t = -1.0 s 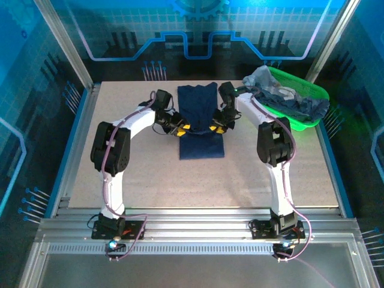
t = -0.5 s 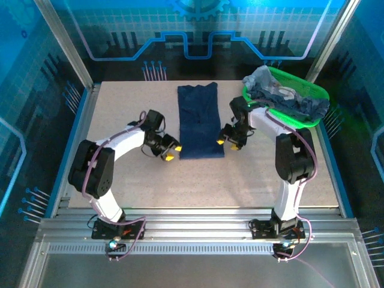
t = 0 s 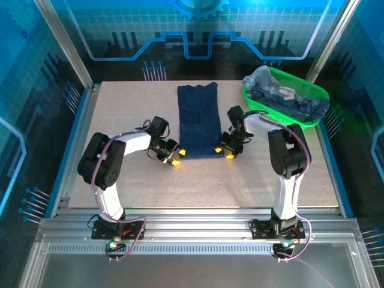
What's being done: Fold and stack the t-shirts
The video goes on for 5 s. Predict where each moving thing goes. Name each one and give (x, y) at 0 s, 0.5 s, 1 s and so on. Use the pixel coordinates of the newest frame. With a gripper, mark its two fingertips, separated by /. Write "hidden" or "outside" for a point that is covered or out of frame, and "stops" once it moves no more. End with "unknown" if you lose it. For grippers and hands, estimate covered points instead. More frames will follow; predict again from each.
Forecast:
navy t-shirt with cartoon print: (200, 122) (200, 121) (197, 140) (197, 153) (201, 148) (197, 141) (194, 138) (194, 138) (196, 139) stops
robot's left gripper: (179, 161)/(184, 155) (186, 151)/(186, 151) (180, 173)/(180, 173) (183, 171)/(183, 171) (184, 145)/(184, 145) (177, 129)/(178, 129) (170, 129)/(174, 121) (190, 129)/(193, 124) (192, 127)/(195, 122) (181, 135)/(186, 128) (202, 146)/(206, 139)
robot's right gripper: (218, 152)/(226, 156) (218, 152)/(219, 152) (220, 170)/(220, 170) (221, 170)/(221, 170) (215, 139)/(216, 139) (206, 118)/(206, 118) (204, 114)/(212, 120) (209, 132)/(212, 134) (214, 149)/(217, 151) (217, 135)/(222, 138) (224, 136)/(229, 139)

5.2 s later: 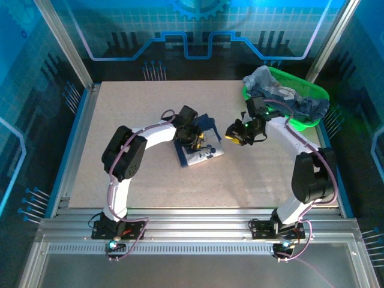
navy t-shirt with cartoon print: (196, 140) (165, 131) (151, 127) (150, 123) (140, 113) (128, 104) (127, 102) (126, 101) stops
robot's left gripper: (198, 145)/(200, 138) (154, 131)/(157, 124) (158, 151)/(160, 140) (158, 144)/(157, 137) (140, 126)/(140, 125) (125, 115)/(125, 113) (123, 114)/(127, 95) (125, 120)/(141, 105) (119, 150)/(141, 147) (116, 137)/(136, 133) (120, 134)/(140, 132)
robot's right gripper: (227, 137)/(232, 140) (229, 139)/(234, 142) (228, 139)/(233, 142) (226, 139)/(231, 143) (224, 139)/(230, 143) (224, 138)/(230, 143) (223, 127)/(239, 137) (246, 121)/(267, 129) (252, 145)/(274, 145) (254, 133)/(275, 132) (251, 136)/(271, 134)

